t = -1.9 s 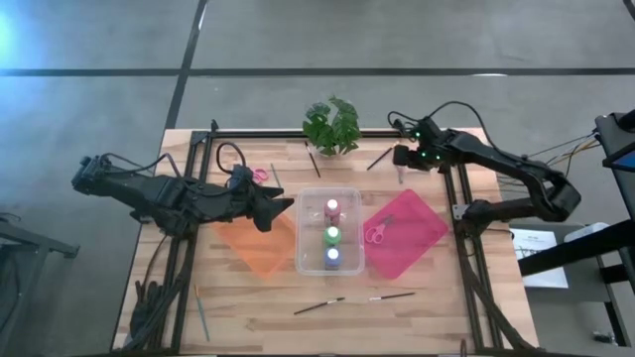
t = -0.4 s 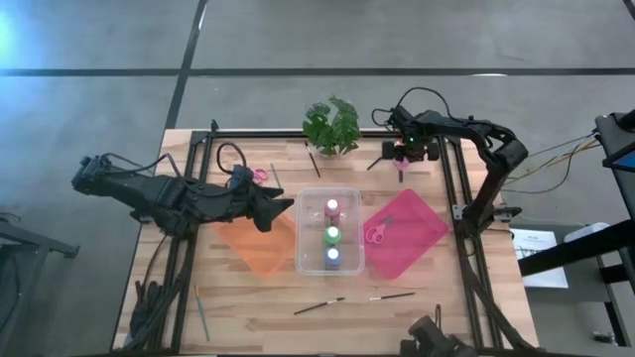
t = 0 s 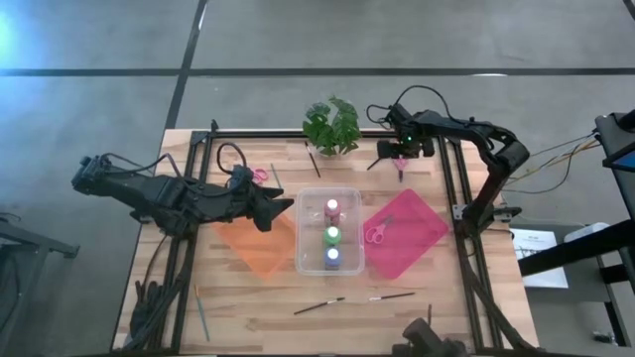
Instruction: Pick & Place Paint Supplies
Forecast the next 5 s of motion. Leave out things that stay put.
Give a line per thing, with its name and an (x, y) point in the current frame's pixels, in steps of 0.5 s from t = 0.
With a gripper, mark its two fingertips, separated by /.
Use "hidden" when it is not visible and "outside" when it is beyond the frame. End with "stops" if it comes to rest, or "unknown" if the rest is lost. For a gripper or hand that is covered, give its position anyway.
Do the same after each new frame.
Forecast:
pink scissors: (401, 169) (401, 169) (401, 169) (403, 169) (406, 165) (410, 174) (408, 208) (403, 229) (400, 226) (397, 224) (395, 225)
robot's right gripper: (394, 158)/(400, 158) (389, 160)/(396, 159) (389, 163)/(395, 161) (395, 166)/(395, 165) (400, 159)/(400, 159) (407, 163)/(407, 163) (405, 206)/(405, 206) (400, 221)/(400, 221) (399, 220)/(399, 220) (397, 217)/(402, 218) (391, 210)/(399, 212)

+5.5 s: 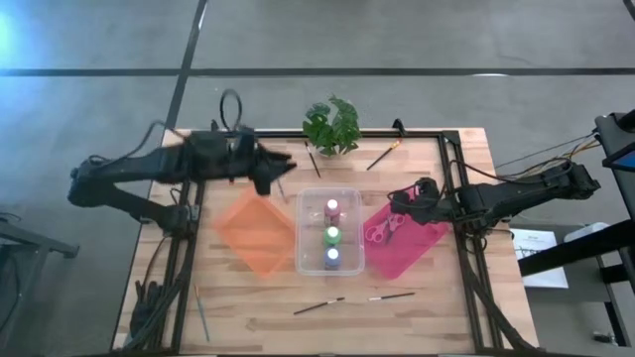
pink scissors: hidden (254, 176) (254, 176) (254, 176) (254, 175) (256, 174) (261, 169) (265, 165) (294, 166) (350, 175) (377, 187)
robot's left gripper: (292, 157)/(297, 165) (268, 151)/(270, 158) (259, 154)/(259, 162) (257, 164)/(257, 170) (257, 167)/(257, 173) (259, 163)/(259, 169) (256, 169)/(256, 171) (262, 155)/(262, 155) (294, 164)/(294, 164) (358, 167)/(358, 167) (384, 183)/(383, 183)
robot's right gripper: (390, 204)/(398, 206) (387, 204)/(394, 207) (386, 208)/(394, 210) (384, 208)/(392, 211) (384, 207)/(392, 209) (384, 208)/(391, 210) (384, 210)/(391, 213) (382, 209)/(390, 212) (379, 206)/(386, 207) (378, 210)/(379, 203) (391, 207)/(388, 197)

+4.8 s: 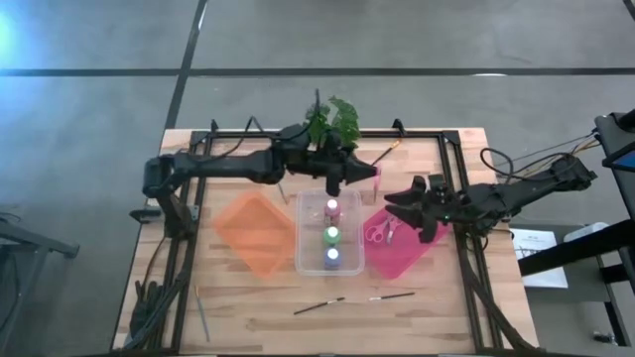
pink scissors: (377, 182) (377, 195) (377, 205) (378, 211) (378, 211) (390, 212) (395, 218) (401, 226) (403, 229) stops
robot's left gripper: (380, 172)/(380, 172) (382, 189)/(382, 189) (383, 201)/(383, 201) (384, 205)/(384, 205) (385, 207)/(384, 208) (382, 186)/(377, 195) (330, 186)/(326, 199) (301, 193)/(300, 206) (305, 214)/(302, 227) (301, 220)/(296, 235) (300, 224)/(294, 240)
robot's right gripper: (384, 207)/(383, 199) (395, 215)/(390, 205) (385, 222)/(379, 212) (375, 234)/(367, 223) (370, 232)/(370, 232) (379, 230)/(379, 230) (392, 237)/(392, 237) (413, 244)/(413, 244) (404, 246)/(404, 246) (403, 230)/(403, 230) (399, 221)/(399, 221)

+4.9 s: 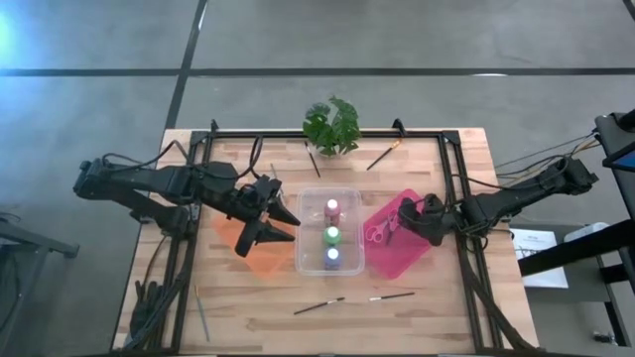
robot's left gripper: (300, 224)/(294, 240) (300, 226)/(294, 241) (300, 226)/(294, 241) (290, 221)/(288, 236) (259, 205)/(266, 215) (227, 259)/(238, 266) (207, 286)/(221, 291) (203, 286)/(218, 291) (196, 290)/(209, 296) (190, 288)/(202, 295) (192, 290)/(203, 298)
robot's right gripper: (399, 222)/(399, 222) (394, 214)/(399, 219) (384, 206)/(390, 213) (380, 200)/(381, 205) stops

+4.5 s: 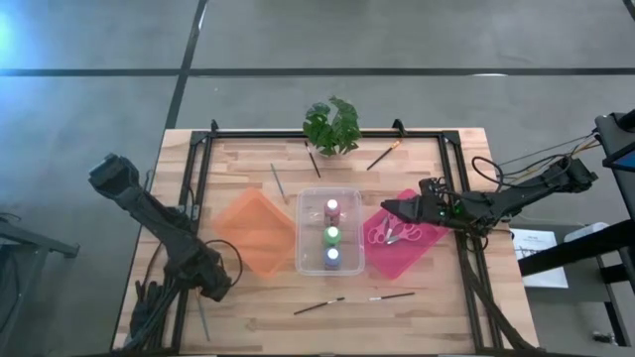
teal paintbrush: (202, 313) (203, 314) (203, 315) (204, 316) (205, 317) (205, 313) (205, 310) (212, 316) (242, 292) (267, 248) (272, 222)
robot's left gripper: (190, 288)/(202, 295) (192, 290)/(203, 298) (195, 291)/(206, 299) (206, 298)/(211, 302) (206, 295)/(212, 299) (207, 294)/(207, 295) (215, 294)/(215, 294) (221, 300)/(221, 300) (248, 277)/(248, 278) (260, 226)/(260, 226) (261, 207)/(261, 207)

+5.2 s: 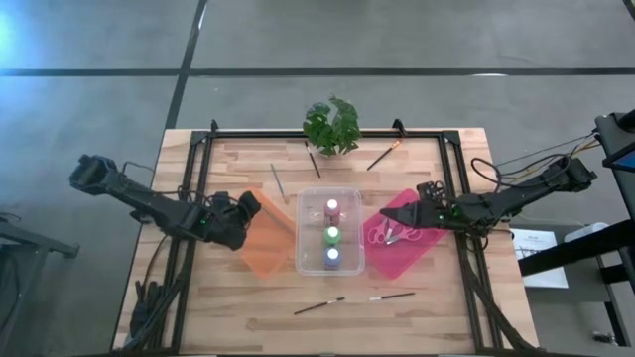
teal paintbrush: (272, 215) (269, 219) (261, 234) (261, 242) stops
robot's left gripper: (261, 205)/(261, 205) (260, 208)/(263, 206) (268, 207)/(271, 205) (277, 207)/(279, 208) (278, 209)/(279, 211) (278, 213)/(280, 215) (278, 216)/(280, 218) stops
robot's right gripper: (382, 211)/(379, 211) (381, 212)/(379, 212) (382, 220)/(379, 220) (397, 297)/(391, 285) (382, 317)/(382, 298) (368, 320)/(368, 306) (370, 305)/(371, 298) (370, 304)/(370, 297) (368, 305)/(368, 298) (368, 303)/(368, 300) (360, 313)/(360, 313)

